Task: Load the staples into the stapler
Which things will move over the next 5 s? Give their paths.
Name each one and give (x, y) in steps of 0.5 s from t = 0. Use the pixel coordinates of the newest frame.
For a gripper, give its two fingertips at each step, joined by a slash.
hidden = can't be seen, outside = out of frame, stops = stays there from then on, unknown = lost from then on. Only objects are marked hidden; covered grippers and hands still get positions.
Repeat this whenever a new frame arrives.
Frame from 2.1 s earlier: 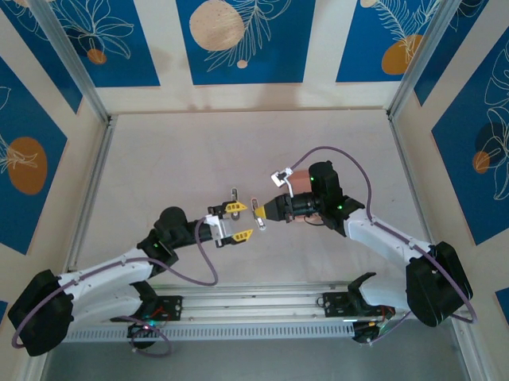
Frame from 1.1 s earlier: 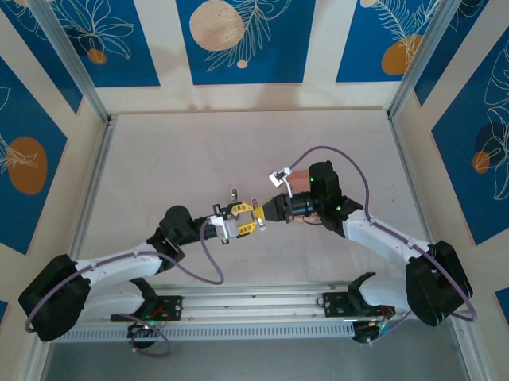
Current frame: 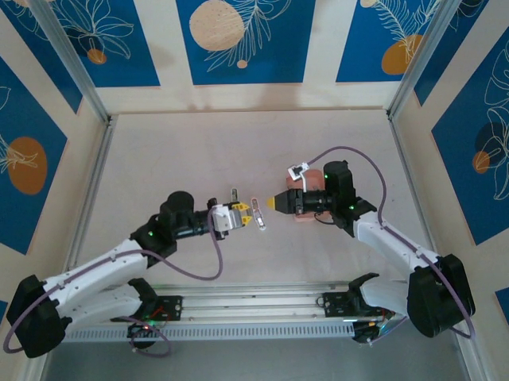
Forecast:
staple strip: (248, 213) hidden hidden hidden hidden (254, 248) stops
robot's left gripper: (249, 210)/(250, 215) (234, 230)/(234, 235) (238, 244)/(238, 249) (250, 246)/(250, 251) (255, 244)/(255, 253) (265, 226)/(267, 242) (220, 216)/(237, 229) (195, 225)/(215, 228) (192, 227)/(212, 229) stops
robot's right gripper: (267, 203)/(270, 202) (283, 201)/(289, 202) (293, 204)/(300, 205) (299, 206)/(306, 208) (299, 206)/(306, 208) (294, 212)/(301, 213) (264, 228)/(275, 227) (249, 242)/(262, 238) (252, 247)/(262, 243) stops

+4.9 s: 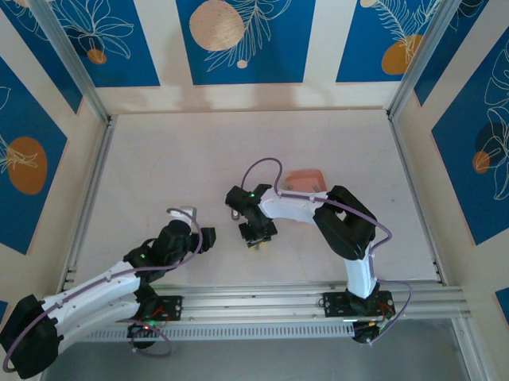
robot's left gripper: (191, 227)/(211, 228) (191, 227)/(211, 228) (191, 227)/(210, 228) (190, 227)/(209, 228) (190, 227)/(209, 228) (189, 228)/(209, 229) (196, 227)/(215, 229) (204, 224)/(222, 225) (207, 219)/(225, 221) (200, 214)/(218, 216) (200, 218)/(218, 219)
robot's right gripper: (254, 244)/(260, 242) (250, 244)/(261, 241) (251, 242)/(261, 241) (252, 241)/(262, 240) (256, 245)/(264, 245) (259, 245)/(263, 245) (257, 234)/(260, 234) (261, 218)/(263, 218) (259, 207)/(262, 206) (257, 212)/(259, 211) (258, 215)/(261, 214)

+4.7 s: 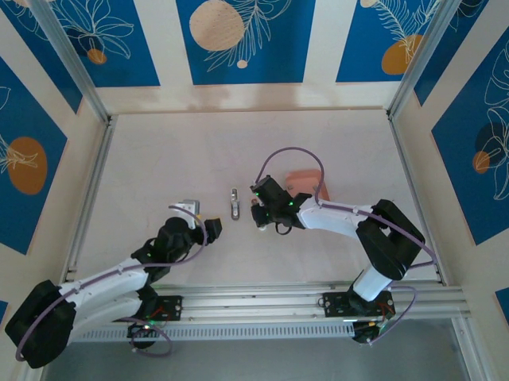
robot's left gripper: (200, 216)/(218, 218) (200, 217)/(218, 219) (200, 217)/(218, 220) (200, 217)/(218, 220) (201, 217)/(219, 220) (203, 218)/(221, 221) (205, 217)/(222, 220) (213, 215)/(229, 219) (212, 214)/(229, 218) (209, 214)/(227, 220) (207, 215)/(226, 220)
robot's right gripper: (257, 212)/(260, 211) (259, 216)/(261, 215) (259, 217)/(261, 216) (260, 218)/(262, 217) (261, 221)/(264, 220) (261, 224)/(267, 221) (264, 212)/(273, 209) (295, 206)/(305, 206) (303, 196)/(313, 197) (299, 188)/(308, 190) (297, 193)/(304, 193)

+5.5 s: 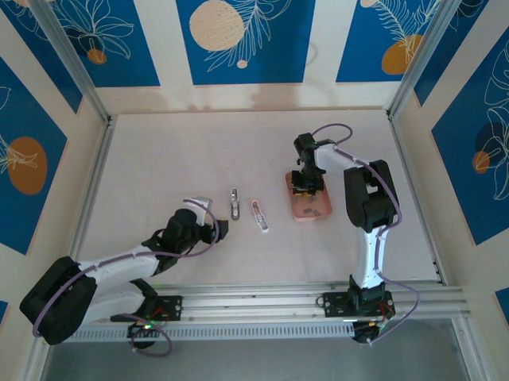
robot's left gripper: (207, 215)/(225, 220) (206, 214)/(225, 219) (206, 214)/(225, 219) (206, 213)/(224, 218) (207, 211)/(226, 215) (215, 208)/(233, 211) (219, 210)/(236, 211) (221, 210)/(238, 210) (227, 209)/(240, 210) (232, 211)/(242, 212) (234, 213)/(240, 213)
robot's right gripper: (299, 194)/(304, 194) (298, 192)/(305, 192) (299, 192)/(305, 192) (301, 192)/(304, 192) (295, 186)/(298, 186) (293, 193)/(296, 193) (298, 201)/(302, 201) (298, 204)/(302, 204) (300, 207)/(304, 207) stops

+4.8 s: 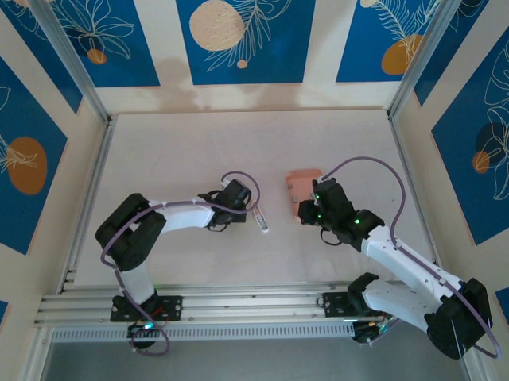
robot's left gripper: (234, 211)/(241, 212) (231, 223)/(237, 223) (230, 231)/(242, 230) (213, 220)/(230, 219) (224, 233)/(235, 232) (232, 232)/(242, 232) (237, 231)/(246, 231) (219, 222)/(232, 221) (189, 221)/(205, 218) stops
robot's right gripper: (303, 207)/(306, 208) (301, 206)/(305, 206) (298, 207)/(302, 207) (281, 212)/(284, 212) (275, 212)/(278, 212) (275, 211)/(279, 211) (275, 211)/(278, 211) (263, 218)/(266, 218) (240, 223)/(243, 222) (240, 227)/(243, 226) (239, 229)/(242, 227)

